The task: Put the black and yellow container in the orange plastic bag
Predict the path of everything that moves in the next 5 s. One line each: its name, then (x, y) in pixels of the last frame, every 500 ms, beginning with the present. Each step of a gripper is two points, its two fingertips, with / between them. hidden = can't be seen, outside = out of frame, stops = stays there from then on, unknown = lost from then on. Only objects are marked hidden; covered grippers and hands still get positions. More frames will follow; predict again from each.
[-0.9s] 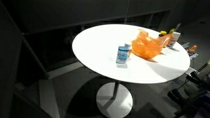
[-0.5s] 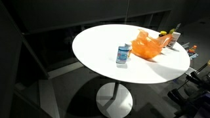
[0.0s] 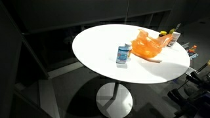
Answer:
black and yellow container: (160, 39) (160, 39) (160, 39) (160, 39) (160, 39) (160, 39) (160, 39) (160, 39) (157, 34) (153, 28) (153, 31)
black robot gripper: outside outside (180, 6)/(191, 5) (174, 12)/(186, 10) (170, 17)/(181, 16) (162, 28)/(172, 26) (160, 33)/(169, 30) (159, 35)/(166, 32) (156, 31)/(161, 28) (152, 24)/(158, 22) (151, 27)/(157, 25)

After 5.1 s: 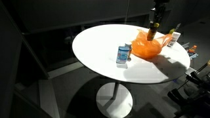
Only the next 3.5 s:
black and yellow container: (153, 32) (150, 38) (144, 41) (141, 43) stops
orange plastic bag: (149, 45) (148, 45) (146, 45) (142, 45) stops
black robot gripper: (151, 28)/(157, 25) (149, 34)/(155, 31) (142, 37)/(147, 34) (140, 38)/(145, 35) (144, 33)/(153, 30) (156, 23)/(167, 20) (173, 12)/(183, 10) (180, 5)/(190, 3)

